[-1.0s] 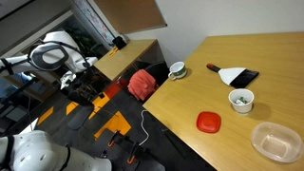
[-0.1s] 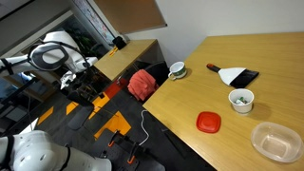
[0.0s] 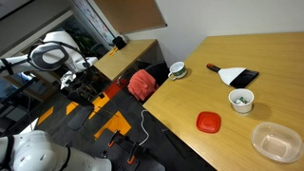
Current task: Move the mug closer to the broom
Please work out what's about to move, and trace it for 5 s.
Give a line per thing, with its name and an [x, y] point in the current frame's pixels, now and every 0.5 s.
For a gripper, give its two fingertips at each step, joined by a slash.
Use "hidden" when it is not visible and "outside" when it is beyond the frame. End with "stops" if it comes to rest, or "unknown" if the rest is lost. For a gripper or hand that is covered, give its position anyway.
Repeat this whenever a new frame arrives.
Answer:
gripper: [103, 97]/[98, 93] [104, 96]/[99, 92] [120, 85]/[117, 79] [134, 77]/[131, 70] [136, 76]/[134, 67] [152, 71]/[152, 61] [161, 71]/[163, 62] [165, 71]/[166, 63] [166, 73]/[168, 64] [174, 76]/[175, 67] [175, 77]/[176, 70]

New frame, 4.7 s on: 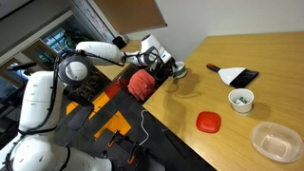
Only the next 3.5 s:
green and white mug: [178, 70] [178, 70] [180, 69] [189, 71] [201, 76] [212, 80] [216, 82] [216, 83]
gripper: [175, 77]/[176, 68] [176, 75]/[177, 71] [177, 74]/[177, 73] [185, 75]/[185, 74] [194, 81]/[195, 80] [204, 86]/[206, 85] [207, 88]/[210, 86] [200, 83]/[211, 75]

